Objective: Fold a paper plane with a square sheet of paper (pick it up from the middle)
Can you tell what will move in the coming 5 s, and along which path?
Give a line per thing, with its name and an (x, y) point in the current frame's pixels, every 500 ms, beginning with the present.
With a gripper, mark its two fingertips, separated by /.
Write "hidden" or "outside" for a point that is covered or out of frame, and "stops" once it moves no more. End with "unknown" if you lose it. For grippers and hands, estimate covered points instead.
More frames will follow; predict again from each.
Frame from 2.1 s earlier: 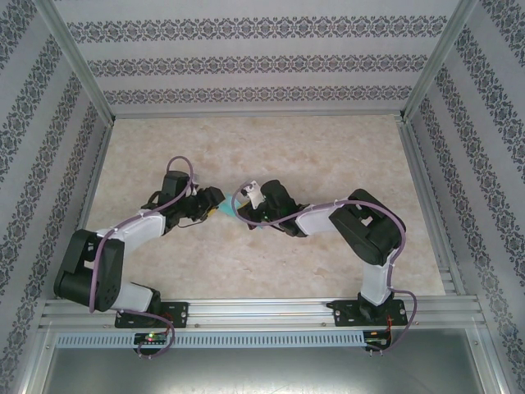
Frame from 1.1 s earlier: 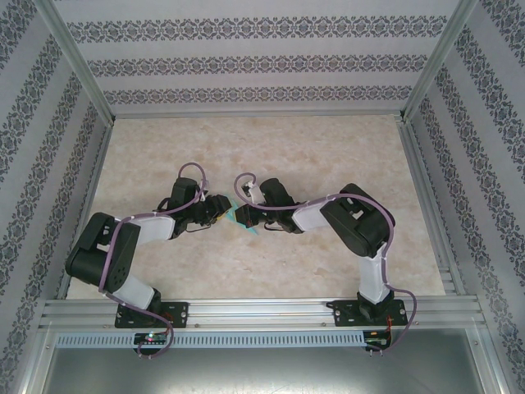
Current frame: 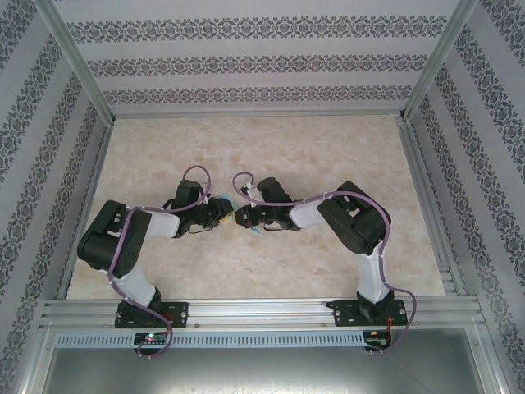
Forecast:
robot's right gripper: (235, 218)/(235, 218) (232, 218)/(236, 217) (240, 218)/(246, 215) (237, 220)/(242, 216) (240, 223)/(244, 220) (242, 219)/(242, 219) (240, 220)/(241, 220) (241, 220)/(241, 220) (240, 220)/(242, 220) (244, 222)/(247, 222) (247, 224)/(248, 224)

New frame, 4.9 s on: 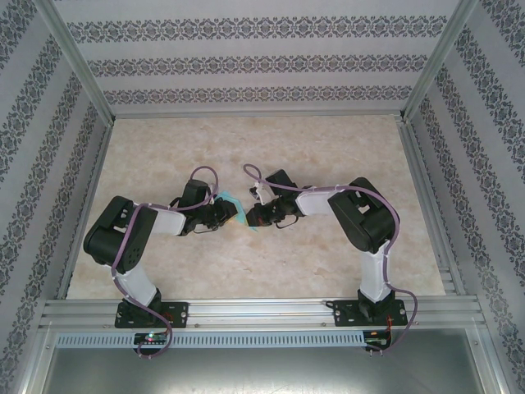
robot's right gripper: (247, 224)/(247, 224) (247, 223)/(250, 223) (253, 224)/(255, 224) (250, 215)/(254, 215) (239, 217)/(240, 217) (245, 222)/(246, 222) (247, 222)/(248, 221) (249, 222)/(249, 222) stops

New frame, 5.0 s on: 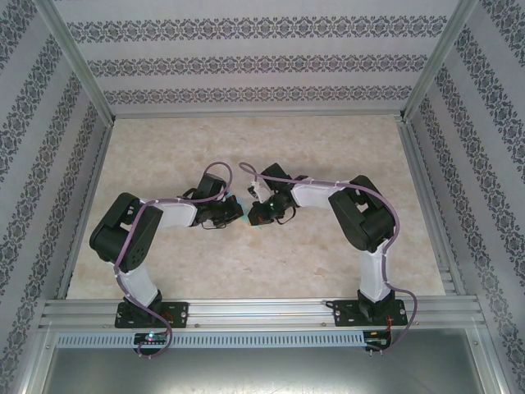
robot's left gripper: (241, 215)/(242, 214) (241, 215)/(242, 214) (242, 215)/(242, 214) (242, 215)/(242, 214) (241, 209)/(245, 208) (233, 201)/(236, 199) (226, 203)/(229, 202) (214, 201)/(216, 200) (192, 195)/(195, 193) (236, 205)/(237, 204) (245, 214)/(245, 213)
robot's right gripper: (252, 224)/(252, 224) (264, 233)/(264, 233) (247, 221)/(247, 221) stops

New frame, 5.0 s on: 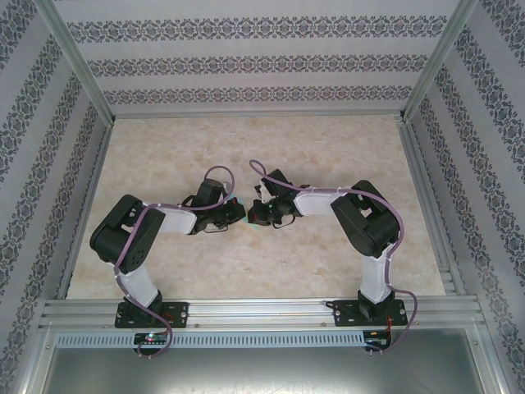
robot's left gripper: (245, 214)/(245, 213) (231, 208)/(231, 208) (200, 196)/(200, 196) (220, 194)/(220, 194) (235, 206)/(235, 206) (236, 206)/(237, 205) (236, 205)/(237, 205) (236, 206)/(236, 205) (233, 205)/(236, 204) (225, 193)/(243, 189) (222, 204)/(243, 203)
robot's right gripper: (250, 222)/(250, 223) (251, 223)/(251, 223) (250, 223)/(250, 223) (250, 223)/(250, 223) (249, 224)/(249, 224) (242, 215)/(242, 215) (240, 215)/(240, 215) (255, 229)/(256, 229) (265, 222)/(266, 221) (279, 197)/(299, 199) (283, 193)/(304, 196)

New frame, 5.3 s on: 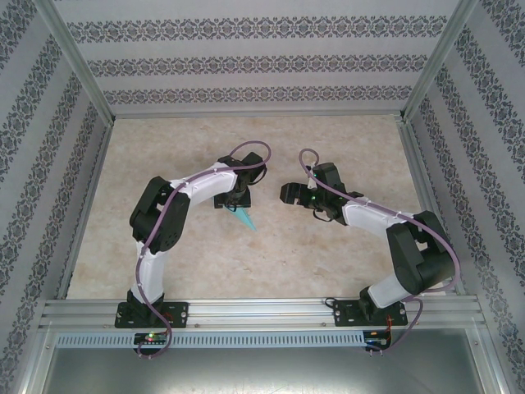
turquoise paper plane: (233, 206) (233, 206) (233, 206) (233, 203) (241, 200) (264, 206) (267, 208) stops
robot's left gripper: (222, 205)/(239, 205) (222, 204)/(239, 203) (223, 208)/(235, 207) (224, 206)/(225, 206) (237, 182)/(238, 182) (258, 205)/(258, 205) stops
robot's right gripper: (284, 193)/(304, 197) (283, 195)/(303, 199) (283, 196)/(303, 199) (283, 196)/(303, 199) (285, 193)/(305, 197) (283, 194)/(293, 195) (267, 208)/(276, 209) (264, 210)/(277, 210) (262, 215)/(275, 215) (261, 219)/(272, 220) (267, 220)/(271, 220)

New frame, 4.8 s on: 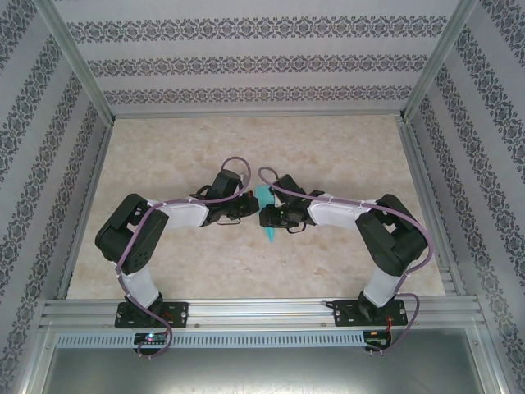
turquoise paper plane: (267, 209) (273, 207) (276, 205) (275, 202) (274, 191) (272, 169) stops
robot's left gripper: (258, 207)/(258, 206) (245, 206)/(257, 202) (209, 207)/(235, 198) (207, 209)/(232, 200) (203, 207)/(229, 198) (203, 210)/(228, 200) (203, 210)/(229, 201) (193, 200)/(219, 189) (140, 182)/(168, 168) (133, 198)/(161, 188) (153, 189)/(180, 187)
robot's right gripper: (263, 221)/(273, 222) (274, 218)/(275, 218) (279, 215)/(283, 215) (280, 217)/(282, 217) (274, 189)/(276, 189) (276, 181)/(280, 180) (276, 184)/(280, 184) (277, 172)/(286, 173) (331, 150)/(362, 157) (354, 183)/(382, 190) (344, 179)/(372, 181)

